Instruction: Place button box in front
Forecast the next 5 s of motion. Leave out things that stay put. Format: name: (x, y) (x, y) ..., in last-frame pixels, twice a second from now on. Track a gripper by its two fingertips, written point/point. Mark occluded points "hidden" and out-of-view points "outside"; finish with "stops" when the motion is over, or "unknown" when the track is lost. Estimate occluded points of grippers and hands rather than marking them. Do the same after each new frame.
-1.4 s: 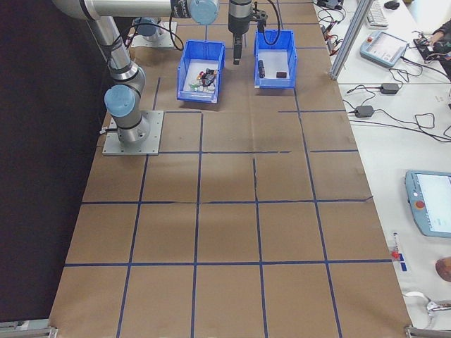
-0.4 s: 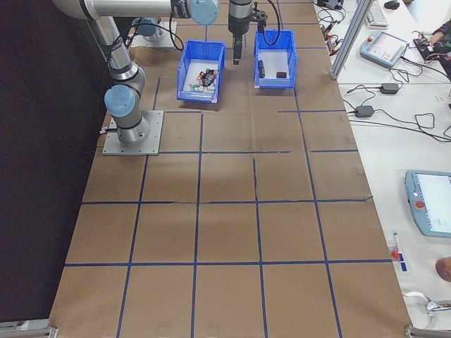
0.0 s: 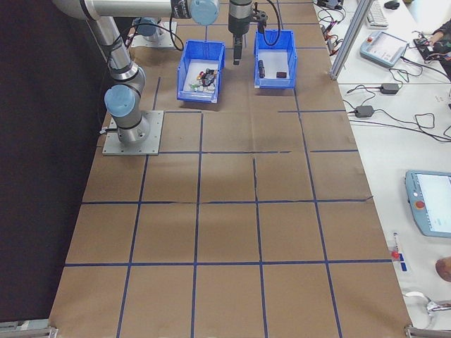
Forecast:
right gripper: (236, 65)/(237, 58) (247, 62)/(242, 54) (258, 58)/(246, 50) (270, 54)/(251, 46) (280, 44)/(258, 39) (273, 42)/(253, 39) (267, 40)/(248, 40) (264, 46)/(246, 47) (264, 48)/(249, 49) (264, 48)/(254, 49) (266, 46)/(261, 46)
left gripper: outside outside outside outside outside outside outside (177, 37)/(197, 37) (178, 42)/(197, 43) (178, 49)/(197, 50) (180, 54)/(195, 55)

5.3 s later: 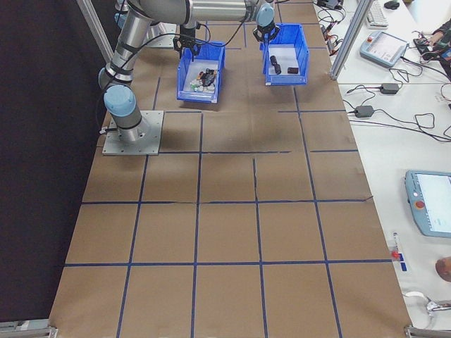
blue bin of colourful buttons: (202, 71) (200, 72) (205, 68) (215, 55) (226, 42) (249, 46) (272, 50) (294, 54) (290, 57) (287, 61) (284, 64)
blue bin of dark cylinders: (285, 54) (295, 67) (301, 86) (288, 101) (273, 116) (265, 118) (258, 121) (250, 122) (240, 119) (230, 116) (222, 111)
right gripper: (268, 44)/(265, 44) (278, 55)/(275, 55) (283, 70)/(280, 70) (267, 85)/(264, 85) (251, 100)/(248, 100) (243, 103)/(240, 103) (235, 105)/(232, 105) (227, 107)/(224, 107) (218, 104)/(215, 104) (209, 100)/(206, 100) (202, 95)/(199, 95)
left gripper: (181, 58)/(194, 58) (186, 56)/(190, 56) (190, 47)/(193, 47) (199, 33)/(202, 33) (208, 19)/(211, 19) (230, 25)/(233, 25) (252, 31)/(255, 31) (272, 37)/(276, 37) (268, 34)/(277, 34) (263, 31)/(278, 32) (259, 29)/(278, 30)

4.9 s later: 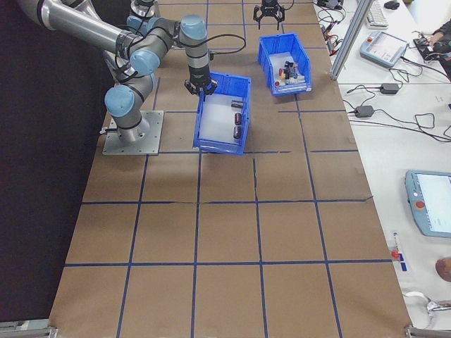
blue bin of dark cylinders: (223, 113) (221, 100) (221, 89) (221, 82) (222, 75) stops
right gripper: (202, 97)/(199, 97) (202, 85)/(199, 85) (202, 74)/(199, 74) (203, 69)/(201, 69) (205, 64)/(202, 64) (209, 62)/(201, 63) (213, 60)/(199, 63) (218, 59)/(200, 63) (230, 61)/(218, 61) (242, 63)/(236, 59) (251, 64)/(251, 58)

